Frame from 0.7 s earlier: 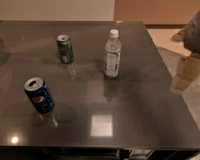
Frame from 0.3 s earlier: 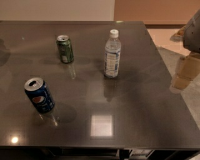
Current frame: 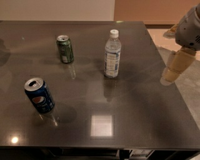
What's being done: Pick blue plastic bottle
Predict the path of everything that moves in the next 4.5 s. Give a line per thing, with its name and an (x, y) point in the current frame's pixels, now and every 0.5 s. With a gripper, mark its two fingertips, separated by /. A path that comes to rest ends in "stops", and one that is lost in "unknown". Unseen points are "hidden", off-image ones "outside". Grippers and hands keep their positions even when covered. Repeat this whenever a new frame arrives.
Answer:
clear plastic bottle with blue label: (112, 55) (112, 55) (112, 55) (112, 55) (112, 55) (112, 55) (113, 54) (114, 52) (115, 51) (118, 45)
robot gripper: (164, 83)/(164, 35) (153, 73)/(156, 32) (142, 69)/(147, 32) (133, 68)/(138, 34) (123, 68)/(129, 36) (117, 68)/(124, 38) (115, 66)/(121, 40) (114, 61)/(119, 42) (113, 56)/(117, 44) (117, 52)/(121, 38)

